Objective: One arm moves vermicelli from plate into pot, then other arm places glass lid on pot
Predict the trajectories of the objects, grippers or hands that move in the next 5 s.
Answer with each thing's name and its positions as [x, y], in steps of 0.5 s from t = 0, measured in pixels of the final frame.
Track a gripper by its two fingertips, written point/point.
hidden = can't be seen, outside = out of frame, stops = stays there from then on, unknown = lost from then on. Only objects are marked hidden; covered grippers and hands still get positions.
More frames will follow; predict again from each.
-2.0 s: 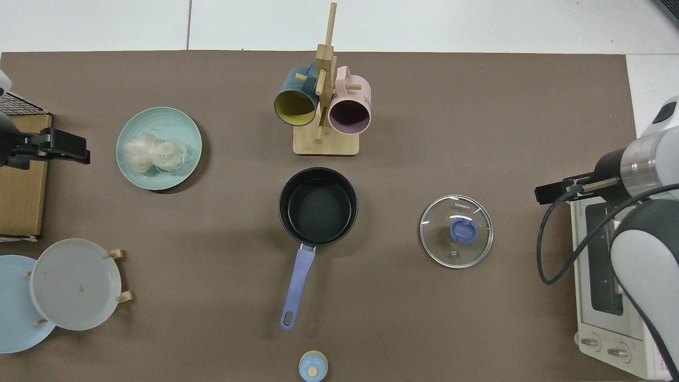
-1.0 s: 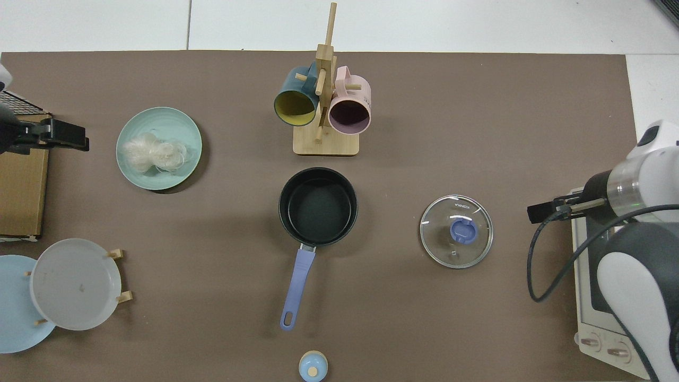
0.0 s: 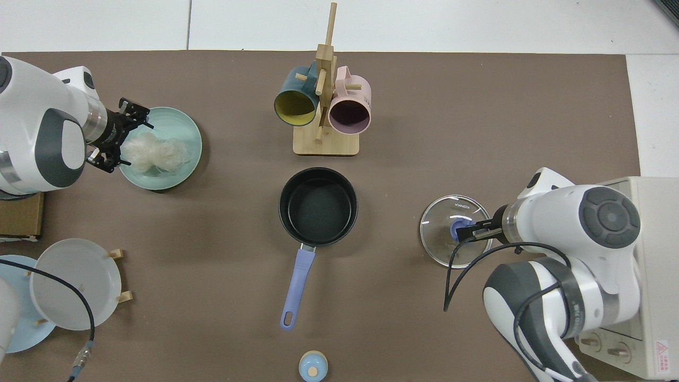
white vermicelli bundle: [155, 154] [155, 154] [162, 158] [173, 153] [246, 180] [300, 211] [325, 221] [328, 220] [322, 217] stops
glass lid with blue knob: [456, 231] [456, 231] [456, 231] [456, 231] [460, 227] [468, 218] [490, 217] [500, 217] [497, 217] [463, 226] [380, 256]
robot's left gripper: [149, 128]/[128, 161] [157, 142]/[148, 177] [158, 150]/[152, 167] [169, 142]/[159, 156] [259, 169]/[247, 182] [303, 201]/[292, 214] [320, 208]/[310, 221] [324, 206]/[314, 218] [311, 176]/[281, 208] [230, 149]/[192, 178] [118, 144]/[69, 176]
robot's right gripper: [508, 224]/[467, 233] [483, 222]/[446, 230] [475, 224]/[439, 231] [469, 225]/[446, 231] [470, 219]/[453, 223] [477, 208]/[459, 213] [503, 209]/[483, 215] [513, 208]/[493, 215] [513, 208]/[493, 215] [472, 215]/[451, 221] [391, 246]/[371, 250]

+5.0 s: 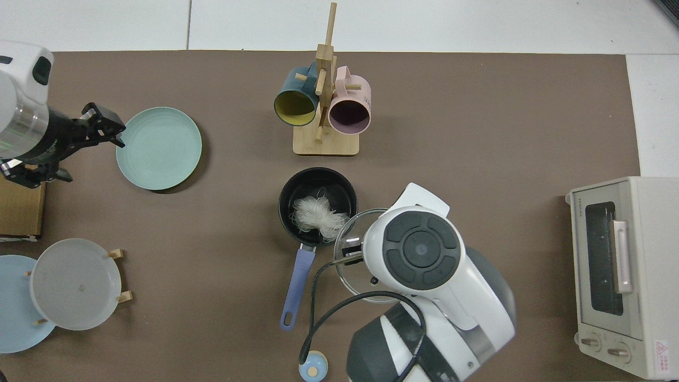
glass lid with blue knob: [380, 256] [337, 253] [327, 230] [321, 217] [319, 211] [318, 208] stops
robot's left gripper: [117, 144]/[69, 176] [77, 169]/[22, 193] [32, 158]/outside [46, 137]/outside [46, 137]/outside [48, 136]/outside [51, 138]/outside [52, 137]/[0, 157] [73, 140]/[20, 157] [90, 170]/[35, 185] [93, 171]/[37, 185]
robot's right gripper: [391, 246]/[370, 250] [350, 240]/[330, 242] [340, 224]/[321, 226] [334, 211]/[316, 213] [333, 208]/[315, 210] [333, 204]/[314, 205] [330, 200]/[311, 200] [328, 200]/[310, 199] [329, 198]/[310, 198] [332, 196]/[293, 195] [359, 179]/[312, 181]

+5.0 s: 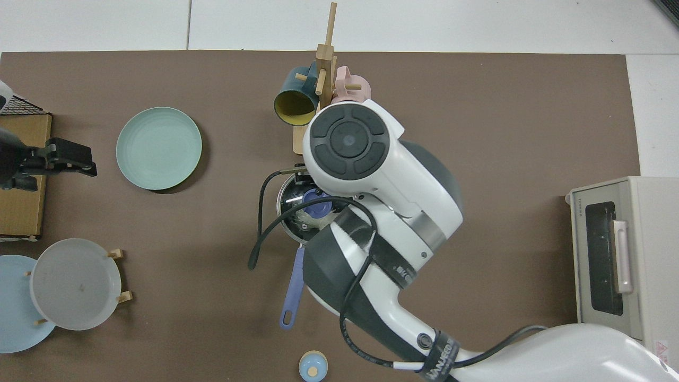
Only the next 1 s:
robot's right gripper: [365, 175]/[317, 178] [456, 161]/[409, 170] [537, 167]/[489, 181]

